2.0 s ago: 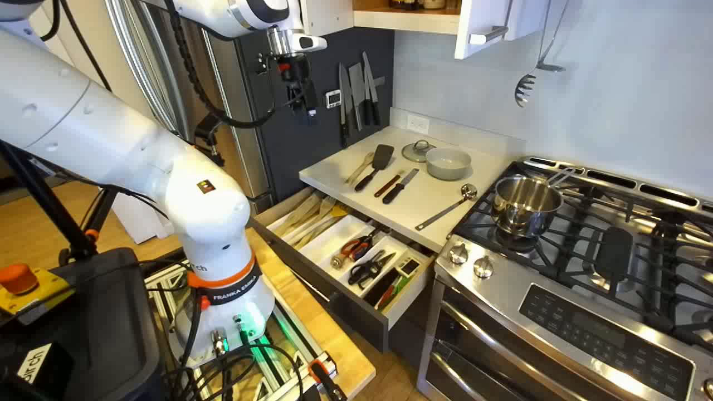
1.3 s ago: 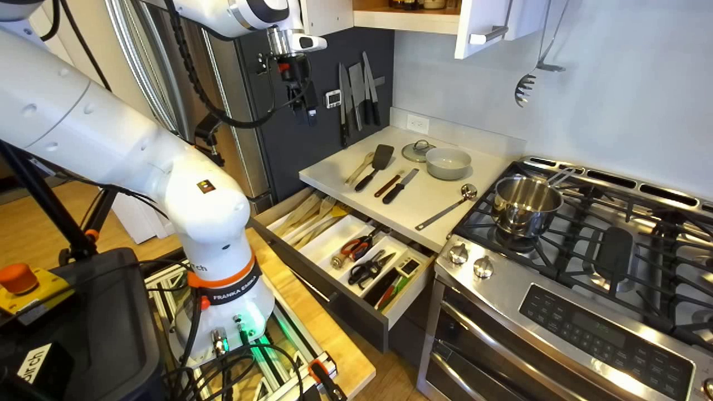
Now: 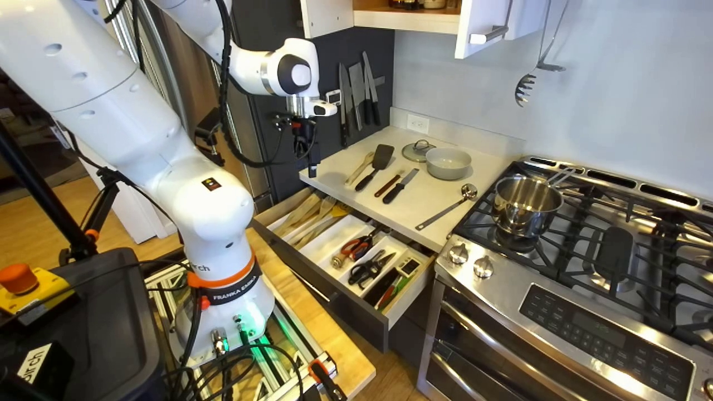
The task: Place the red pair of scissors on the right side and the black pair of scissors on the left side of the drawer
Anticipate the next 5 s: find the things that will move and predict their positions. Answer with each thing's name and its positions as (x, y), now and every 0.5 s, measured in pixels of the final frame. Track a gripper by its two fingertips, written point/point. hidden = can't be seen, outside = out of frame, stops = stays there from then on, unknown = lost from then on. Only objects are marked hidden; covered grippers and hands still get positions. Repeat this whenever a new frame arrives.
gripper: (314, 178)/(304, 170) (317, 192)/(305, 182) (316, 206)/(305, 194) (312, 214)/(301, 202) (319, 210)/(307, 199) (319, 215)/(305, 204) (320, 215)/(305, 204) (326, 219)/(311, 209) (331, 231)/(315, 221) (344, 241)/(327, 233) (346, 243)/(329, 234)

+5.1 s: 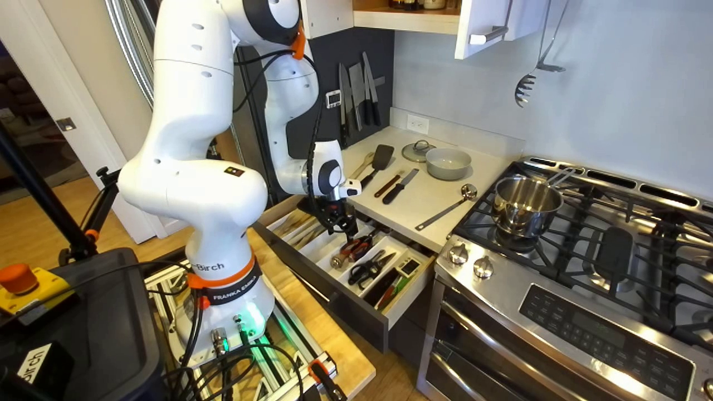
gripper: (350, 243)/(332, 234) (367, 239)/(348, 233) (375, 240)/(355, 234) (378, 240)/(359, 234) (378, 238)/(366, 234) (378, 237)/(363, 231) (375, 239)/(365, 236) (373, 240)/(367, 238) (372, 240)/(367, 238) (367, 240)/(361, 237) (363, 241)/(358, 238)

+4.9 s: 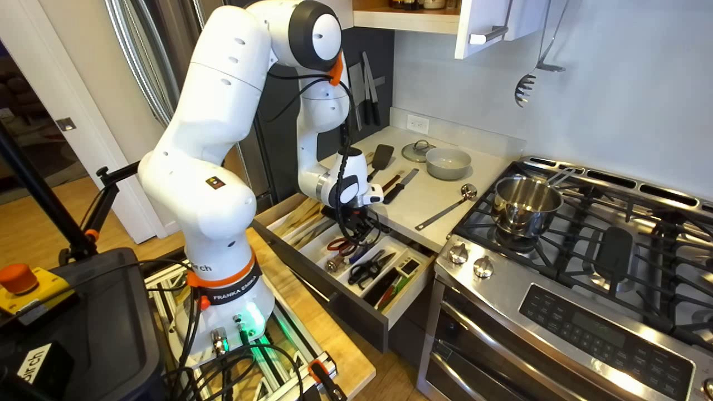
red scissors: (350, 242) (354, 248) (358, 254) (366, 260) (373, 270) (380, 280) (382, 285) stops
gripper: (363, 240)/(358, 237) (367, 247)/(362, 244) (373, 254)/(367, 251) (384, 257)/(378, 255) (392, 263)/(386, 260) (399, 271)/(393, 268) (401, 274)/(394, 271) (402, 273)/(390, 267) (401, 268)/(379, 257) (381, 261)/(361, 248) (371, 259)/(353, 243)

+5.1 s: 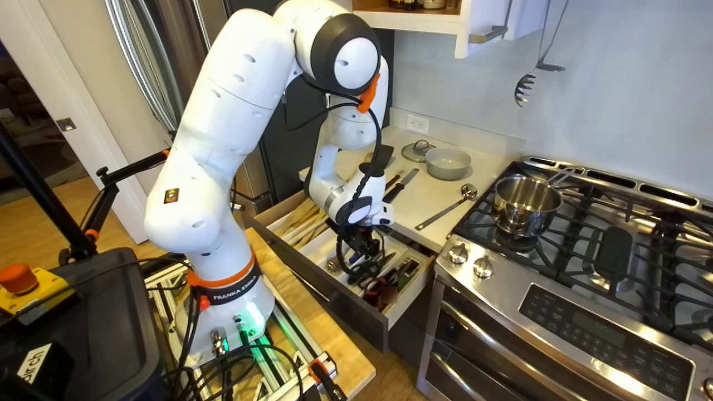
black scissors: (369, 268) (369, 268) (369, 268) (369, 268) (369, 268) (370, 266) (372, 263) (371, 260) (370, 257) (365, 250) (365, 248)
gripper: (368, 258)/(350, 242) (362, 261)/(346, 244) (360, 264)/(345, 246) (362, 270)/(347, 251) (360, 270)/(345, 252) (360, 268)/(351, 256) (362, 263)/(358, 257) (363, 259)/(361, 257) (362, 258)/(359, 255) (356, 251)/(353, 249) (353, 249)/(352, 248)

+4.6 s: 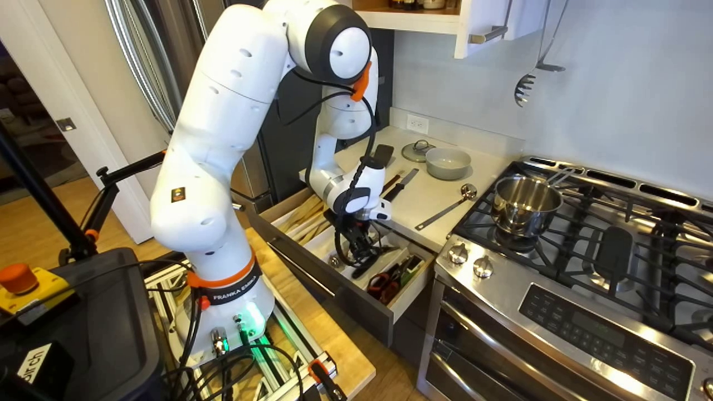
black scissors: (363, 248) (365, 248) (358, 241) (349, 234) (342, 227) (340, 229) (338, 231) (336, 232) stops
gripper: (355, 250)/(353, 249) (352, 248)/(351, 247) (344, 241)/(342, 240) (336, 232)/(334, 231) (326, 228)/(324, 227) (319, 225)/(317, 224) (321, 230)/(319, 229) (320, 233)/(318, 232) (321, 235)/(318, 233) (328, 235)/(314, 227) (335, 231)/(315, 221)

